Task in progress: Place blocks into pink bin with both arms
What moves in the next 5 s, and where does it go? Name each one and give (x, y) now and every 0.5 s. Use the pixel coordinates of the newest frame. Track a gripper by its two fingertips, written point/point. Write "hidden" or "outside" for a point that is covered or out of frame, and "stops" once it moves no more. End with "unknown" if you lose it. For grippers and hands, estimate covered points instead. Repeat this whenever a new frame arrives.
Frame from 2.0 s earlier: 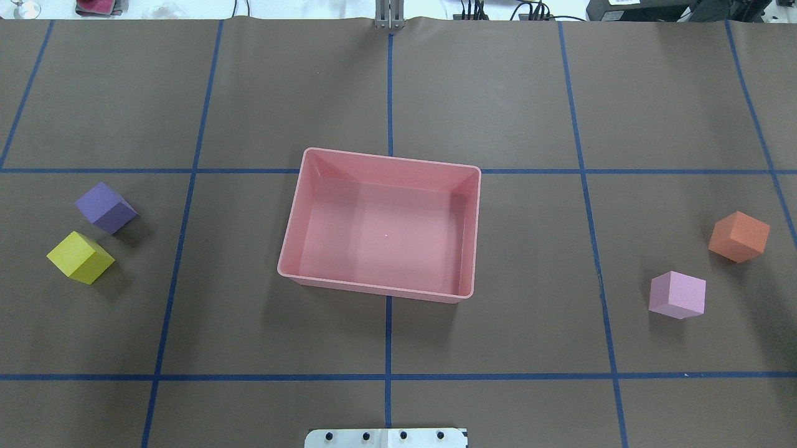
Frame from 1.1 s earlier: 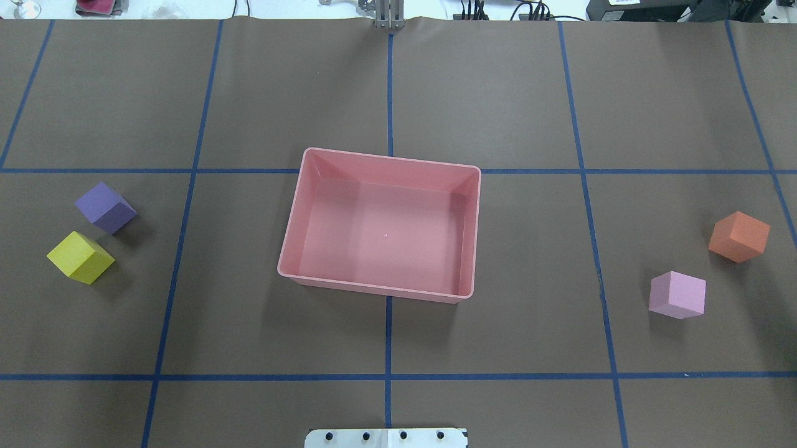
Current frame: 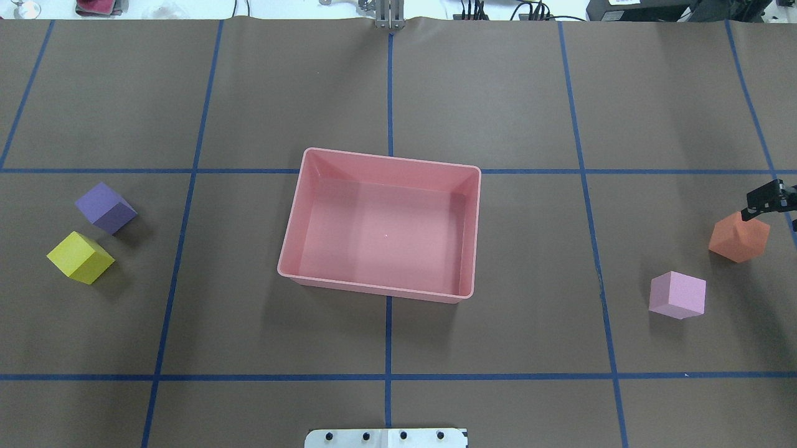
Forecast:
orange block: (740, 236) (740, 237) (740, 239) (715, 221) (666, 202) (583, 180) (489, 184) (432, 214) (426, 237) (433, 225) (441, 210)
yellow block: (81, 258) (81, 258) (81, 258) (81, 258) (81, 258) (81, 258) (81, 258) (81, 258) (81, 258) (81, 258) (103, 249)
robot's left gripper: outside outside outside outside outside outside/(16, 216) outside/(40, 239) (12, 236)/(52, 254) (41, 241)/(79, 260) (52, 239)/(90, 258) (62, 250)/(96, 268)
robot's right gripper: (746, 219)/(793, 228) (734, 226)/(781, 238) (723, 229)/(761, 239) (706, 212)/(736, 221) (665, 192)/(694, 204) (573, 163)/(602, 180) (473, 167)/(502, 186) (422, 196)/(451, 214) (413, 217)/(443, 235) (411, 210)/(456, 236) (501, 169)/(547, 199)

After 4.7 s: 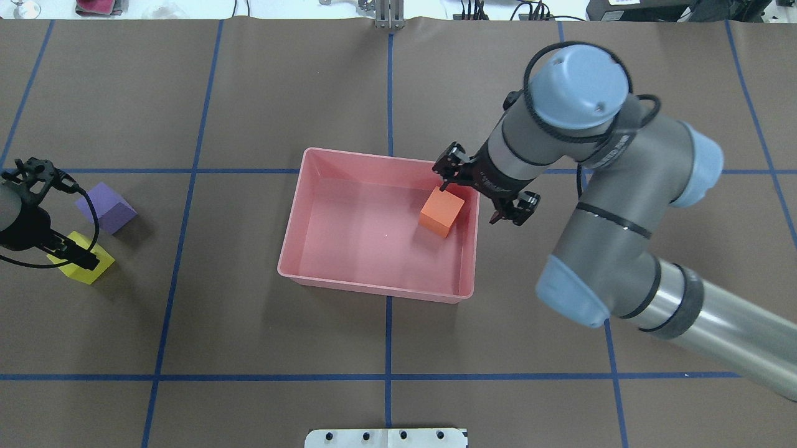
yellow block: (81, 258) (123, 241) (164, 224) (215, 201) (291, 182) (326, 210) (334, 238) (335, 255) (340, 263) stops
pink block: hidden hidden hidden (677, 295) (677, 295) (677, 295) (657, 274) (610, 225) (495, 196) (426, 230) (409, 251)
robot's left gripper: (57, 244)/(94, 264) (70, 254)/(96, 267) (117, 250)/(145, 255) (200, 202)/(234, 197) (281, 183)/(317, 174) (312, 213)/(348, 206) (321, 245)/(355, 240) (319, 257)/(353, 254) (286, 226)/(337, 221) (157, 170)/(206, 177) (99, 153)/(138, 173)
robot's right gripper: (443, 190)/(489, 219) (560, 184)/(609, 209) (648, 230)/(700, 247) (670, 245)/(719, 262) (667, 258)/(715, 279) (653, 285)/(700, 304) (653, 289)/(688, 304) (615, 234)/(646, 249) (477, 182)/(512, 202) (403, 226)/(434, 244) (396, 251)/(427, 268)

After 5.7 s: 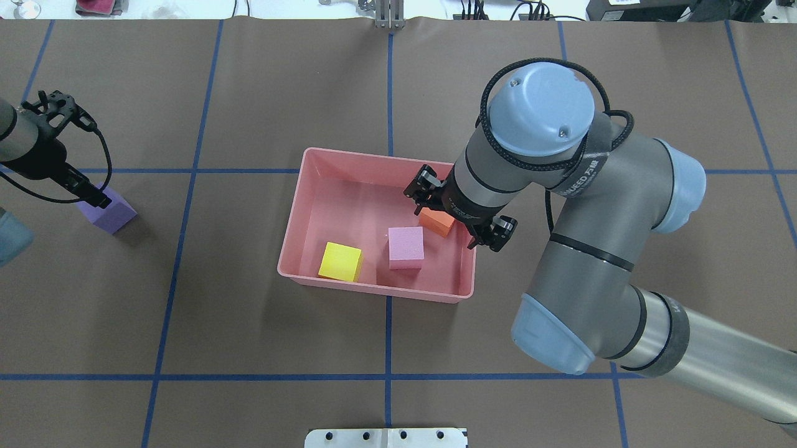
purple block: (106, 208) (106, 208) (106, 208) (109, 209) (115, 211) (198, 223) (299, 237) (397, 250) (422, 261) (445, 270) (445, 270)
robot's left gripper: (76, 178)/(106, 203) (81, 178)/(111, 203) (93, 181)/(123, 204) (99, 192)/(130, 214) (107, 198)/(131, 214) (183, 176)/(210, 182) (297, 180)/(328, 177) (383, 238)/(415, 236) (423, 247)/(456, 245) (414, 256)/(465, 254) (374, 223)/(425, 219)
robot's right gripper: (420, 213)/(468, 244) (438, 190)/(486, 223) (460, 177)/(509, 209) (480, 168)/(529, 199) (515, 149)/(565, 180) (571, 146)/(623, 170) (604, 149)/(657, 169) (613, 152)/(665, 170) (624, 152)/(677, 169) (627, 149)/(680, 166) (640, 142)/(694, 156)

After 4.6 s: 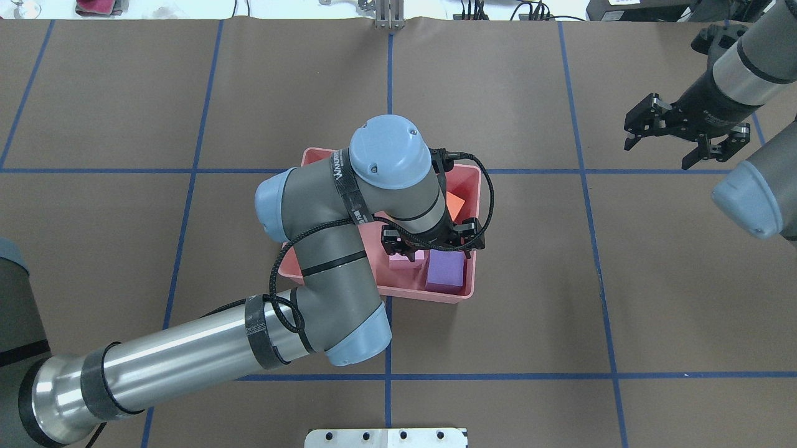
robot's left gripper: (415, 255)/(466, 252) (347, 212)/(396, 209) (155, 159)/(199, 165) outside/(29, 142) outside outside outside outside outside outside outside
robot's right gripper: (627, 148)/(680, 165) (649, 139)/(703, 152) (699, 143)/(753, 148) (751, 148)/outside (790, 160)/outside (795, 164)/outside (789, 159)/outside (793, 152)/outside (793, 151)/outside (792, 148)/outside (796, 153)/outside

